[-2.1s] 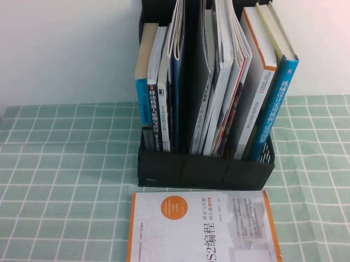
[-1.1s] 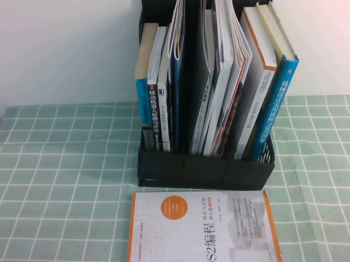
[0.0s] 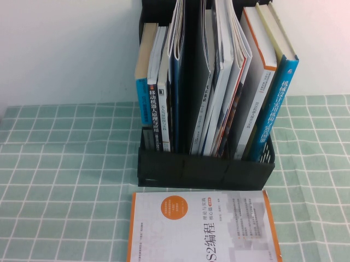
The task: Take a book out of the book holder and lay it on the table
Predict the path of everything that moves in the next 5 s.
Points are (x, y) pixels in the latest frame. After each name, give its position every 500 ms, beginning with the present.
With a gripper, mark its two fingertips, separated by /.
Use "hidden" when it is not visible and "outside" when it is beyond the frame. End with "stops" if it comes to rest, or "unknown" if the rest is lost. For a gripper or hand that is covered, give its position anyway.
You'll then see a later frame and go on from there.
white book with gray spine: (252, 85) (252, 85) (252, 85) (252, 85) (252, 85) (252, 85) (252, 85) (252, 85) (252, 85) (249, 85) (244, 86)
bundle of magazines: (220, 79) (220, 79) (220, 79) (220, 79) (220, 79) (220, 79) (218, 79) (215, 80) (212, 80) (211, 80) (205, 80)
robot's left gripper: outside outside outside (3, 93)/(3, 93) (142, 76)/(142, 76) (270, 44)/(270, 44) (283, 50)/(283, 50) (264, 53)/(264, 53) (271, 50)/(271, 50) (279, 53)/(279, 53) (255, 50)/(255, 50)
robot's right gripper: outside outside outside outside outside outside outside (348, 155)/(349, 154) (328, 142)/(336, 138) stops

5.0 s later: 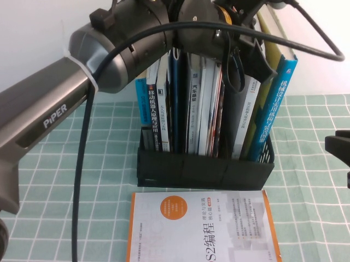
yellow book with blue spine: (268, 86) (268, 86) (268, 86) (267, 86) (265, 86) (261, 85) (257, 85) (254, 82) (262, 78) (271, 73) (274, 63)
white book with gray spine: (244, 86) (249, 85) (244, 85) (234, 86) (227, 86) (226, 85) (226, 85) (226, 83) (226, 83) (227, 83) (230, 82)
bundle of magazines: (205, 80) (215, 80) (213, 80) (201, 80) (195, 80) (194, 79) (194, 79) (194, 77) (194, 77) (195, 77) (201, 77)
robot's left gripper: (255, 50)/(255, 50) (294, 53)/(294, 53) (268, 70)/(268, 70) (242, 65)/(242, 65) (242, 65)/(242, 65) (242, 65)/(242, 65) (241, 65)/(241, 65) (241, 63)/(241, 63) (240, 63)/(240, 63) (238, 67)/(238, 67) (237, 65)/(237, 65)
robot's right gripper: (328, 142)/(336, 138) (328, 142)/(336, 138) (328, 142)/(336, 138) (309, 135)/(323, 124) (287, 105)/(311, 87) (267, 94)/(289, 80) (245, 101)/(261, 91) (239, 96)/(255, 86) (254, 83)/(268, 74) (263, 83)/(278, 74) (266, 69)/(281, 59)

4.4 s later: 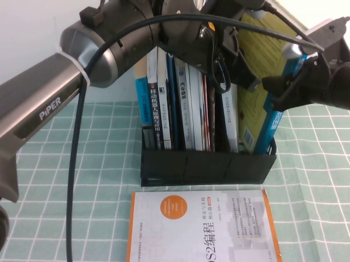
yellow book with blue spine: (270, 75) (274, 65) (277, 54) (273, 64) (256, 104) (239, 145) (207, 165) (197, 179) (201, 203) (207, 226) (217, 236)
white book with gray spine: (226, 83) (229, 82) (232, 81) (234, 81) (235, 80) (237, 80) (237, 80) stops
bundle of magazines: (194, 77) (200, 77) (206, 77) (209, 77) (210, 77) (211, 76) stops
robot's left gripper: (238, 66)/(238, 66) (238, 67)/(238, 67) (227, 32)/(227, 32) (219, 42)/(219, 42) (182, 28)/(182, 28) outside outside outside outside outside outside
robot's right gripper: (265, 81)/(279, 72) (264, 78)/(279, 69) (288, 20)/(301, 12) outside (289, 9)/outside (274, 106)/(270, 83) (199, 151)/(196, 132) (191, 185)/(190, 169) (164, 216)/(163, 200) outside/(193, 255) (131, 197)/(132, 189)

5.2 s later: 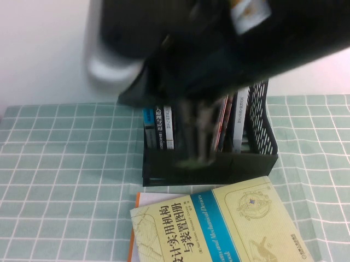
robot's left gripper: outside (54, 229)/(54, 229) (73, 243)/(73, 243) (71, 251)/(71, 251) outside outside stops
robot's right gripper: (126, 99)/(127, 98) (301, 97)/(301, 97) (305, 185)/(305, 185) (305, 187)/(305, 187) (305, 188)/(305, 188) (302, 193)/(302, 193) (313, 195)/(313, 195) outside outside outside outside

